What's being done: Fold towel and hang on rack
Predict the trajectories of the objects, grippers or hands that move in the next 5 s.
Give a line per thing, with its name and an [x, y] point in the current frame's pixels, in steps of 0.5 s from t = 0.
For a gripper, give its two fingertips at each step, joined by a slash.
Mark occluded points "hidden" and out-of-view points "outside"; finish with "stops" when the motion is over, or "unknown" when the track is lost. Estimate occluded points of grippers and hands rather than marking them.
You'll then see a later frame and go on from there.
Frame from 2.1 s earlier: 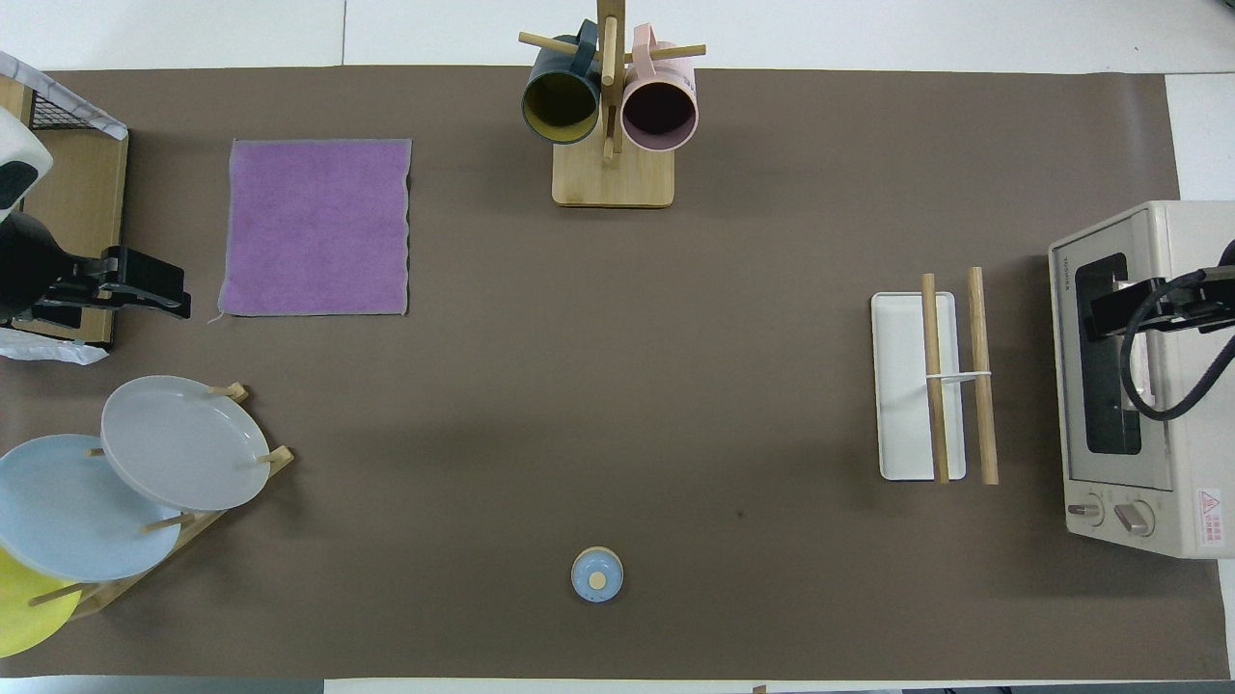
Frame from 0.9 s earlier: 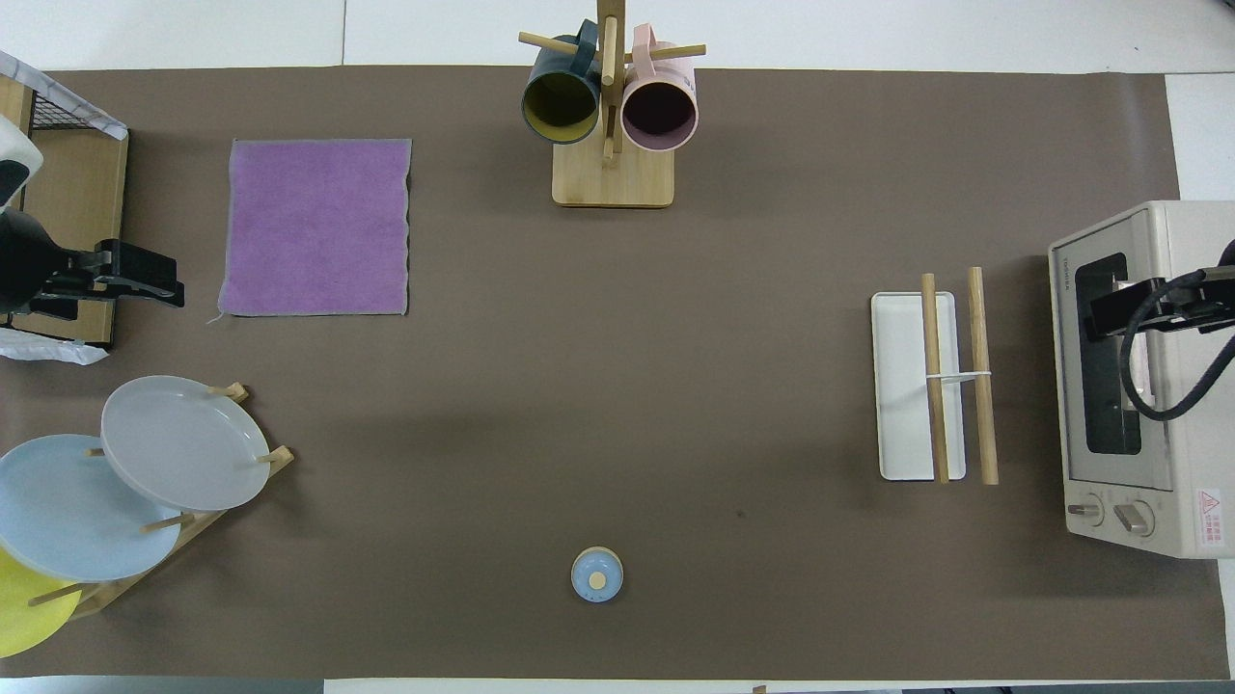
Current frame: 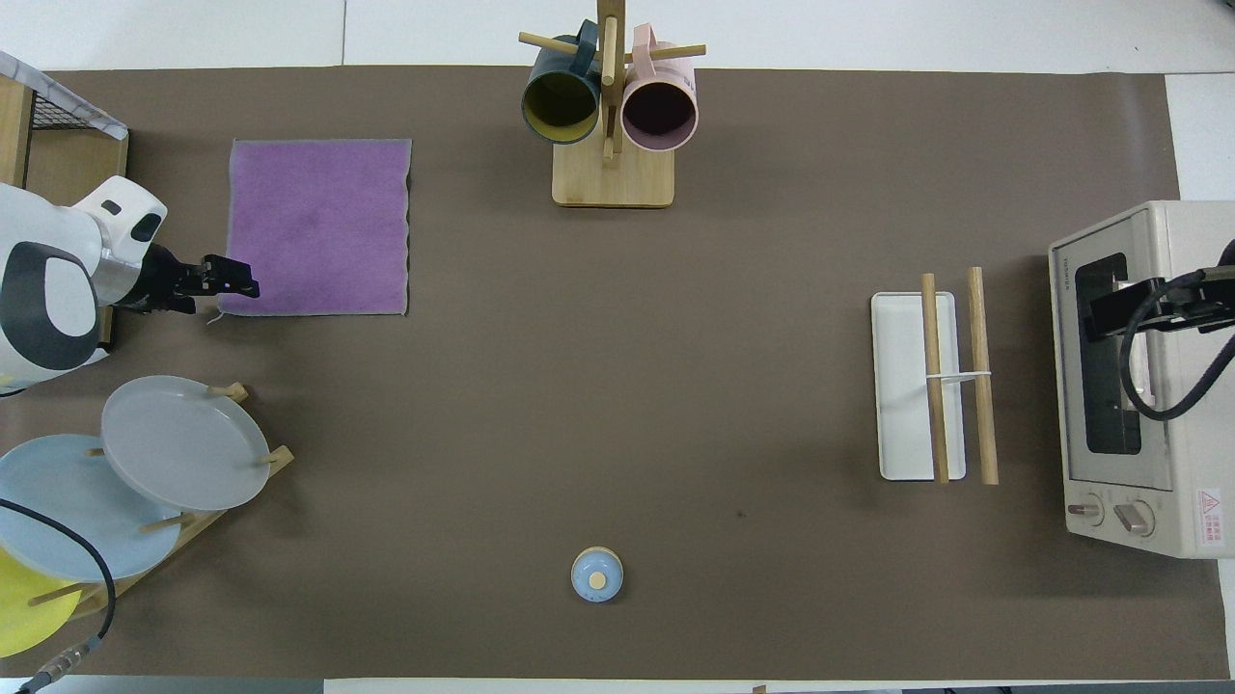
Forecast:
purple and grey towel: [318, 227] [318, 227] [318, 227] [318, 227] [322, 226] [357, 232] [380, 242] stops
robot's left gripper: [239, 291]/[178, 307] [241, 300]/[193, 312] [226, 310]/[214, 314] [221, 307]/[220, 307] [232, 286]/[230, 286] [325, 283]/[323, 283] [417, 317]/[404, 314] [410, 310]/[343, 300] [358, 287]/[298, 293] [374, 292]/[319, 301] [364, 297]/[340, 301]
robot's right gripper: [1195, 321]/[1093, 329] [1194, 321]/[1092, 330] [1168, 313]/[1068, 326] [1154, 309]/[1055, 323] [1150, 321]/[1052, 334] [1151, 322]/[1053, 335] [1151, 322]/[1052, 336] [1150, 323]/[1052, 336] [1147, 326]/[1049, 339] [1119, 339]/[1029, 345] [1105, 358]/[1021, 351]

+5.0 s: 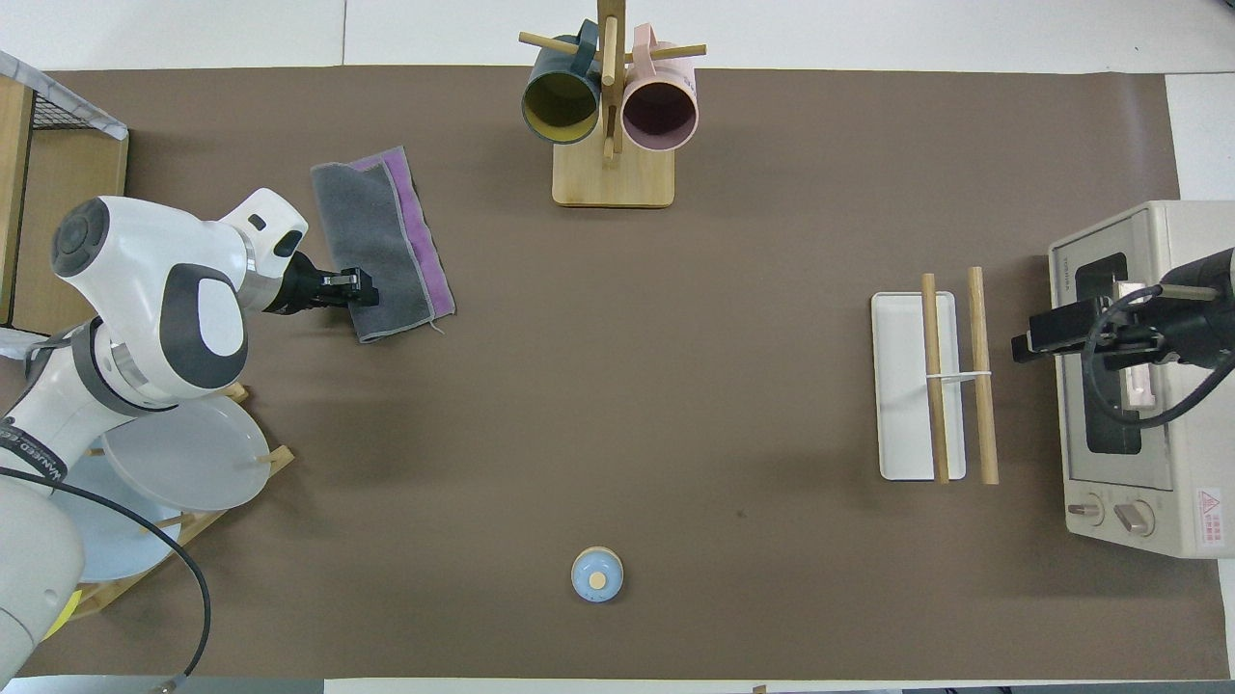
purple and grey towel: [384, 245] [382, 245] [383, 242] [394, 252] [434, 272] [476, 279] [526, 302] [556, 310] stops
robot's left gripper: [364, 297]/[340, 301] [351, 301]/[349, 301] [349, 287]/[347, 288] [367, 252]/[365, 253] [412, 230]/[411, 231] [485, 247]/[485, 250] [551, 268]/[551, 270] stops
robot's right gripper: [1105, 358]/[1021, 351] [1055, 375]/[982, 340] [1015, 366]/[956, 308] [937, 340]/[902, 255] [764, 317]/[746, 219] [630, 292]/[633, 197] [597, 295]/[615, 199] [587, 327]/[601, 231] [591, 363]/[599, 267] [601, 366]/[611, 272] [555, 331]/[567, 237]

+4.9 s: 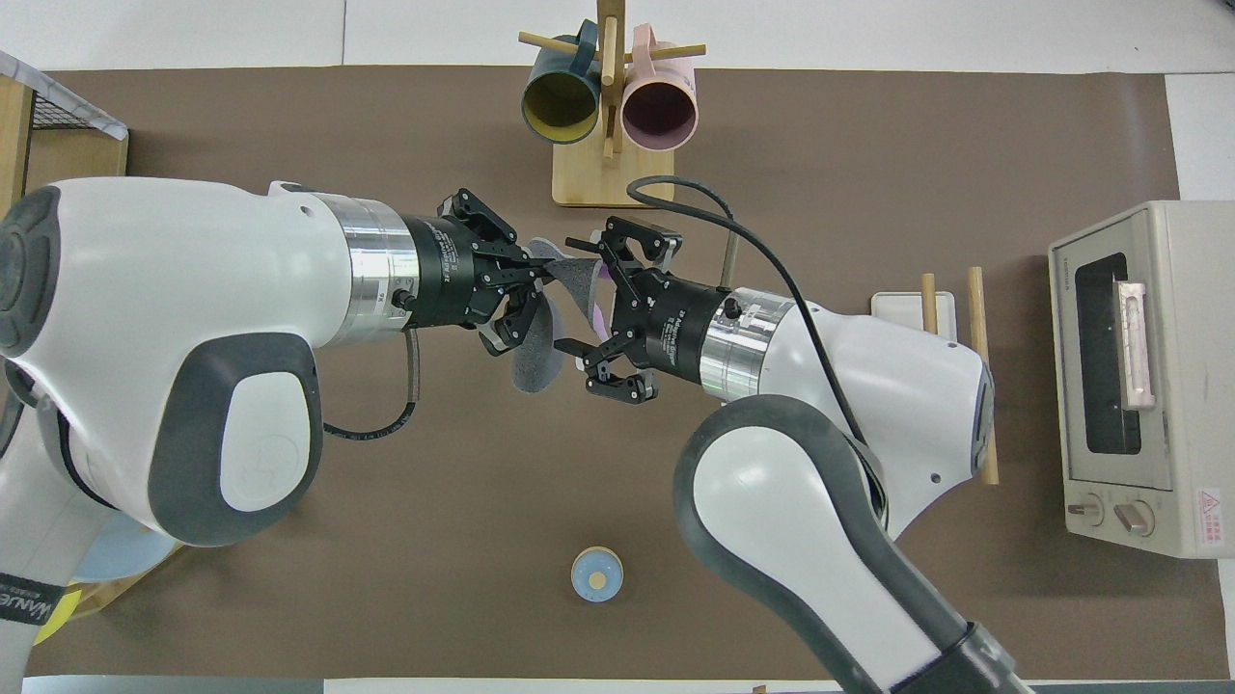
purple and grey towel: [552, 308] [551, 310] [563, 314] [653, 325] [802, 347] [920, 375] [947, 385] [962, 381] [971, 384] [970, 386] [952, 387]
robot's left gripper: [547, 266]/[548, 268] [547, 266]/[548, 269] [554, 277]/[555, 279] [536, 239]/[560, 315] [472, 222]/[478, 321] [330, 218]/[296, 305] [273, 260]/[194, 309] [186, 285]/[79, 303] [195, 281]/[89, 291] stops
robot's right gripper: [563, 341]/[574, 246] [550, 295]/[555, 251] [564, 285]/[563, 282] [645, 311]/[643, 309] [820, 342]/[817, 342] [925, 381]/[922, 381] [989, 390]/[986, 390] [1011, 392]/[1009, 392] [1028, 403]/[1025, 403] [1026, 403]/[1019, 404] [1066, 387]/[1004, 396]

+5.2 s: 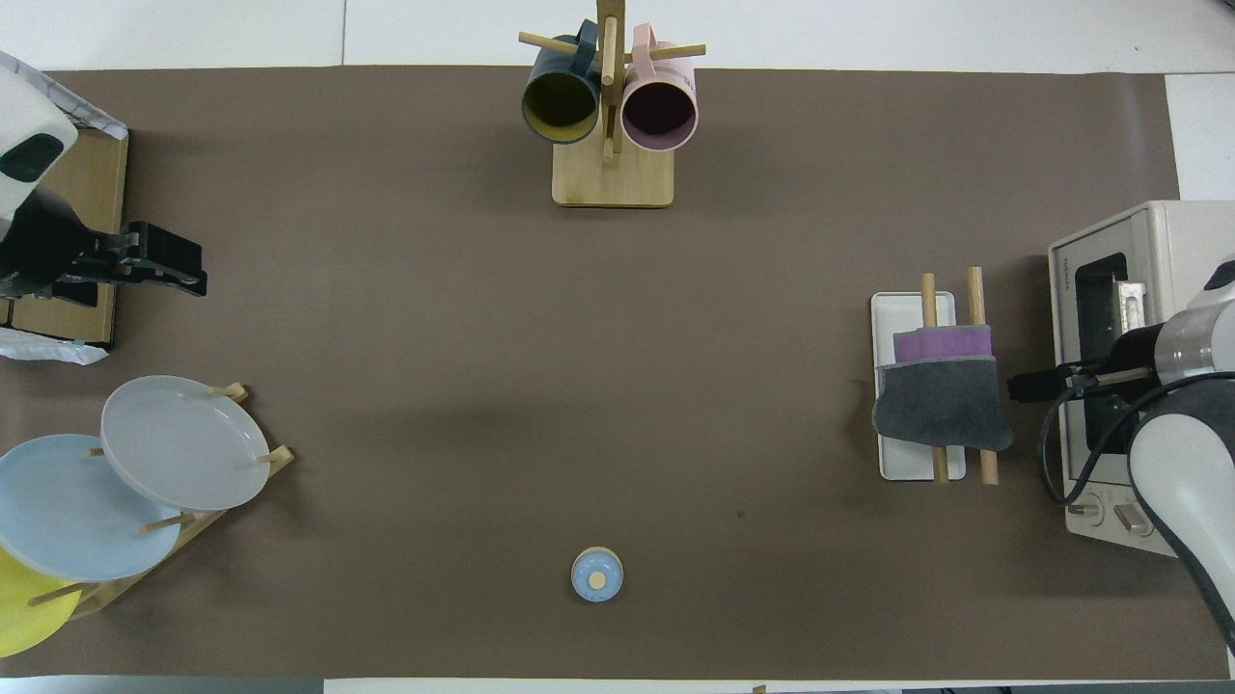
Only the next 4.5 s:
robot's right gripper: [1093, 378]/[1016, 390] [1142, 341]/[1055, 356] [1126, 325]/[1036, 336] [1152, 301]/[1058, 307] [1165, 300]/[1068, 305] [1191, 300]/[1090, 303] [1184, 291]/[1082, 295] stops

